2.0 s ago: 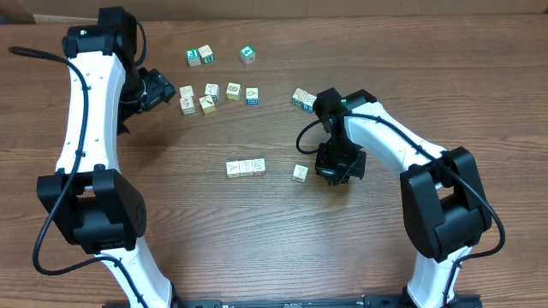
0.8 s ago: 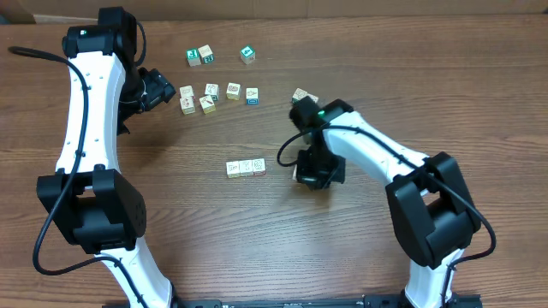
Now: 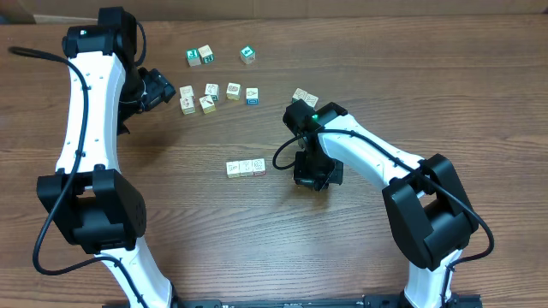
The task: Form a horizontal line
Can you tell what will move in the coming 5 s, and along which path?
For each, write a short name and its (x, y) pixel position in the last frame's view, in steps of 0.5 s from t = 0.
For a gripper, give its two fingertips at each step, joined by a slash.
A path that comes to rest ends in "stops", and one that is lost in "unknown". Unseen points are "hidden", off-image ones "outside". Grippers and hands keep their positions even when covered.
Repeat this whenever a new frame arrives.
robot's right gripper: (315, 187)/(315, 187) (314, 185)/(315, 185) (313, 183)/(314, 183) (312, 182)/(313, 182) (310, 180)/(312, 180) stops

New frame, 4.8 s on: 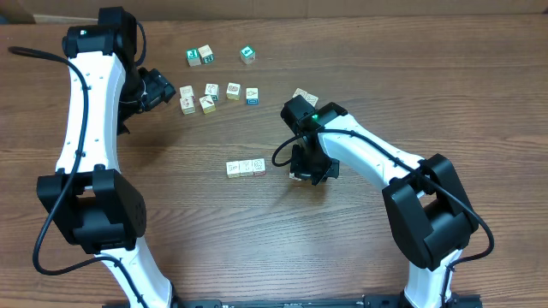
wooden block with hammer picture: (296, 172) (296, 172) (296, 172) (296, 172) (294, 171) (288, 170) (284, 169) stops
robot's right gripper: (309, 177)/(313, 178) (310, 179)/(315, 180) (312, 182)/(316, 182) (313, 184)/(316, 185) (306, 178)/(309, 178) (296, 164)/(300, 165) (304, 176)/(308, 177) (300, 182)/(302, 183) (295, 179)/(298, 179) stops

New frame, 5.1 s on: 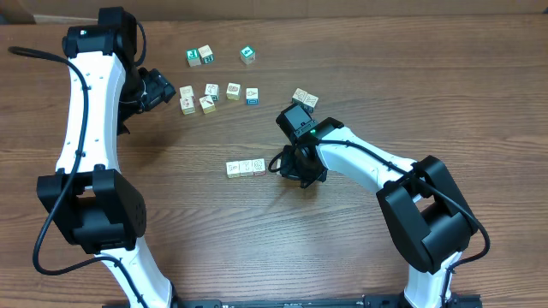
wooden block with hammer picture: (283, 168) (281, 166) (278, 166) (276, 166) (275, 166) stops
robot's right gripper: (294, 175)/(297, 175) (292, 171)/(294, 172) (290, 167)/(292, 167) (287, 161)/(289, 161) (289, 161)/(291, 161) (289, 167)/(292, 168) (283, 164)/(286, 164) (282, 162)/(285, 163) (286, 162)/(287, 162) (299, 162)/(299, 162) (304, 153)/(304, 153)

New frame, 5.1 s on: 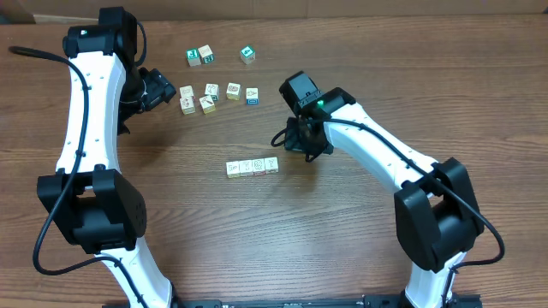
robot's left gripper: (129, 131)/(164, 105) (128, 127)/(163, 101) (141, 119)/(154, 110) (170, 137)/(170, 137) (189, 133)/(189, 133) (203, 170)/(203, 170) (216, 174)/(216, 174) (218, 172)/(218, 172) stops
robot's right gripper: (302, 146)/(302, 146) (304, 150)/(304, 150) (305, 150)/(305, 150) (304, 150)/(307, 151) (306, 151)/(309, 151) (307, 150)/(307, 150) (305, 150)/(305, 150) (299, 154)/(299, 154) (295, 156)/(295, 156) (295, 160)/(295, 160) (289, 160)/(289, 160)

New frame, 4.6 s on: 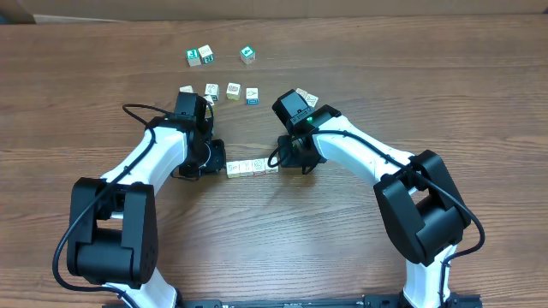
robot's left gripper: (217, 168)/(217, 168) (220, 167)/(220, 167) (221, 169)/(221, 169) (221, 168)/(221, 168) (221, 169)/(221, 169) (221, 169)/(221, 169) (225, 169)/(225, 169) (225, 168)/(225, 168) (226, 165)/(226, 165) (229, 163)/(229, 163) (230, 163)/(231, 163)

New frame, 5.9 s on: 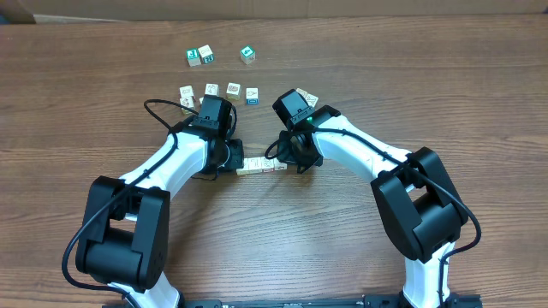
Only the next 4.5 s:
robot's left gripper: (232, 163)/(232, 163) (233, 161)/(233, 161) (233, 161)/(233, 161) (233, 161)/(233, 161) (232, 162)/(232, 162) (225, 162)/(225, 162) (224, 162)/(225, 162) (184, 175)/(213, 163) stops
robot's right gripper: (291, 158)/(293, 159) (291, 160)/(294, 160) (292, 160)/(295, 160) (297, 159)/(300, 159) (305, 157)/(307, 157) (304, 156)/(309, 157) (288, 151)/(324, 159) stops

